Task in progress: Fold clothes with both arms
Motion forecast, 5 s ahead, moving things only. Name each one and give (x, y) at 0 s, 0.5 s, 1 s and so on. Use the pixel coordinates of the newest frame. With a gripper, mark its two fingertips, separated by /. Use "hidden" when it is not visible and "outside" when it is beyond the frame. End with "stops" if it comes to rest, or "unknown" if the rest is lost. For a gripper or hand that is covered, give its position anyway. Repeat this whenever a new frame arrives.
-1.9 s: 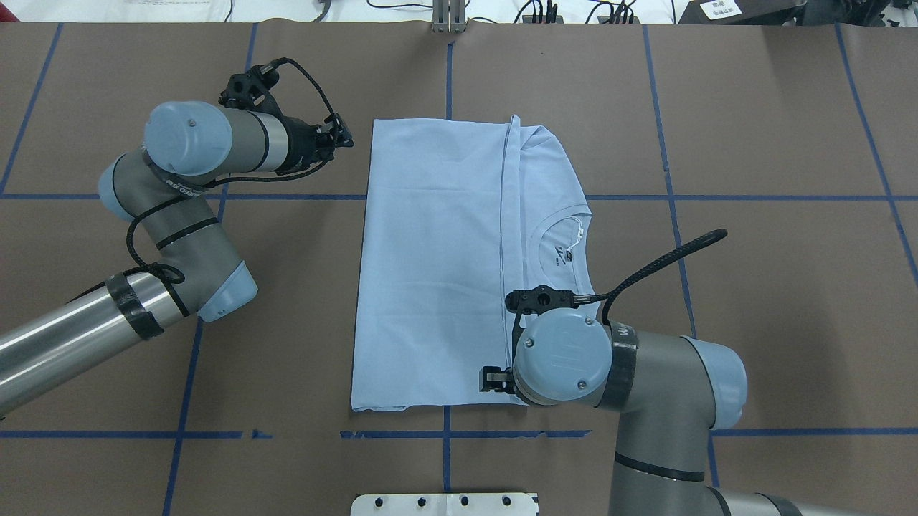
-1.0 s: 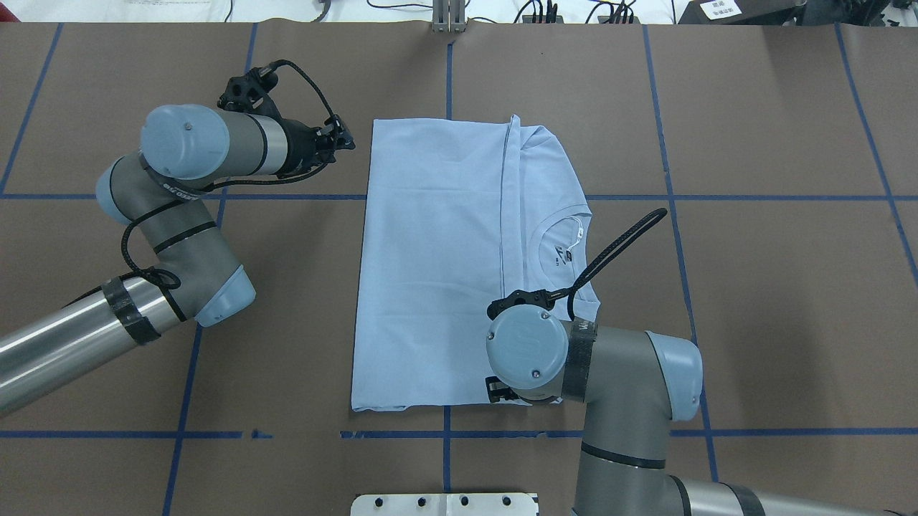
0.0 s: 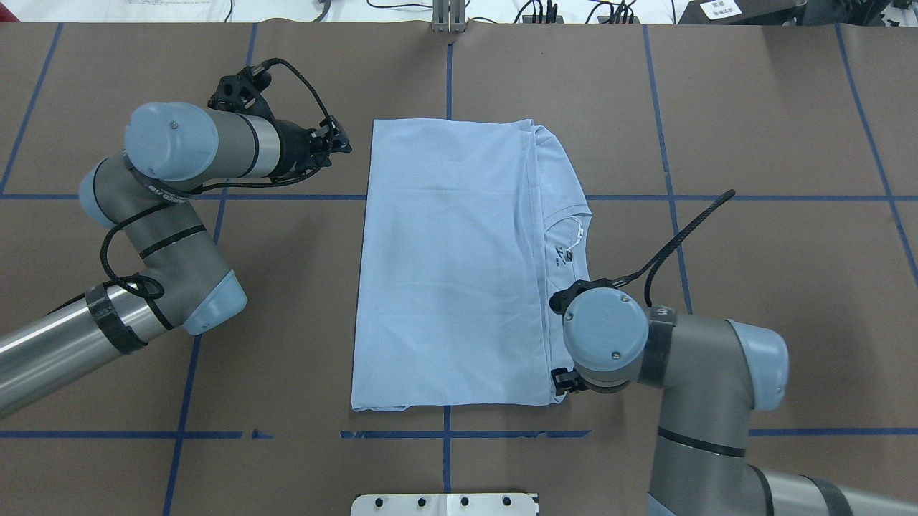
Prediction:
robot's left gripper: (329, 159)/(348, 146) (328, 159)/(347, 145) (323, 168)/(342, 154) (322, 167)/(342, 154) (322, 167)/(342, 153) (322, 167)/(342, 153) (323, 167)/(342, 153) (323, 168)/(343, 153) (326, 171)/(345, 156) (339, 255)/(358, 235) (342, 365)/(362, 346)
robot's right gripper: (580, 387)/(635, 371) (552, 354)/(609, 341) (516, 334)/(572, 348) (511, 329)/(556, 364) (518, 330)/(553, 374) (525, 353)/(559, 395) (531, 364)/(563, 403) (541, 377)/(554, 392) (543, 384)/(544, 386) stops

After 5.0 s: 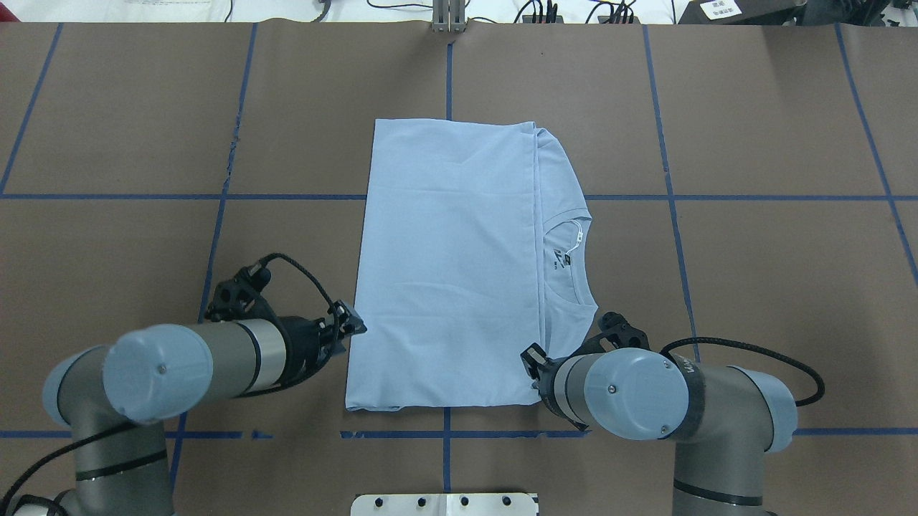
light blue T-shirt: (466, 268) (466, 268) (466, 268) (466, 268) (466, 269) (455, 299) (450, 278) (449, 261) (450, 246) (448, 240) (438, 228)
robot's left gripper: (342, 368)/(362, 349) (340, 398)/(360, 380) (343, 411)/(361, 394) (354, 409)/(356, 408) (359, 408)/(359, 408) (368, 449)/(368, 449) (360, 374)/(360, 374) (349, 283)/(349, 282) (345, 246)/(345, 246) (346, 198)/(346, 198) (303, 145)/(310, 141)
robot's right gripper: (538, 384)/(540, 386) (538, 384)/(540, 386) (538, 384)/(540, 386) (538, 384)/(540, 386) (540, 385)/(542, 387) (549, 388)/(551, 391) (545, 329)/(547, 332) (526, 244)/(528, 247) (513, 210)/(515, 212) (497, 179)/(499, 181) (494, 121)/(509, 138)

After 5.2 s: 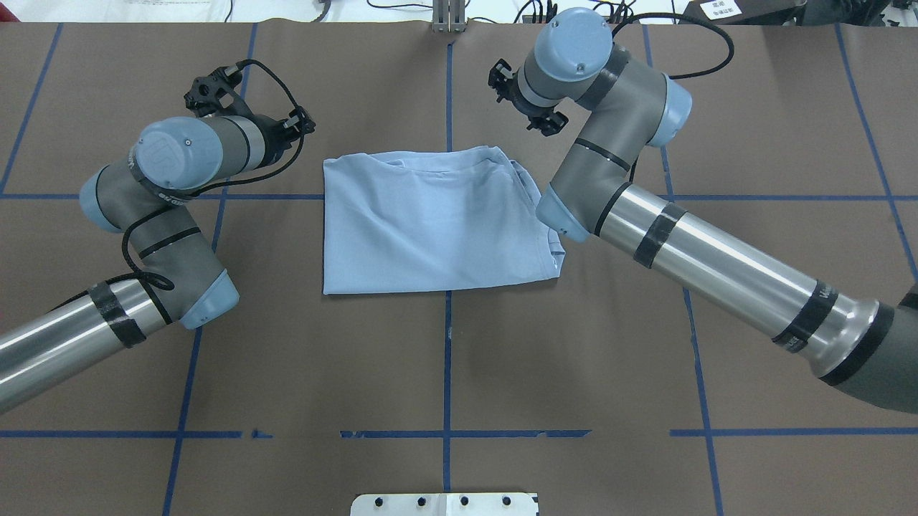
robot's left gripper: (290, 141)/(309, 128) (257, 136)/(298, 115) (80, 121)/(128, 120) outside outside outside outside outside outside outside outside
robot's right gripper: (504, 101)/(529, 123) (582, 75)/(623, 104) (778, 62)/(827, 81) outside outside outside outside outside outside stops

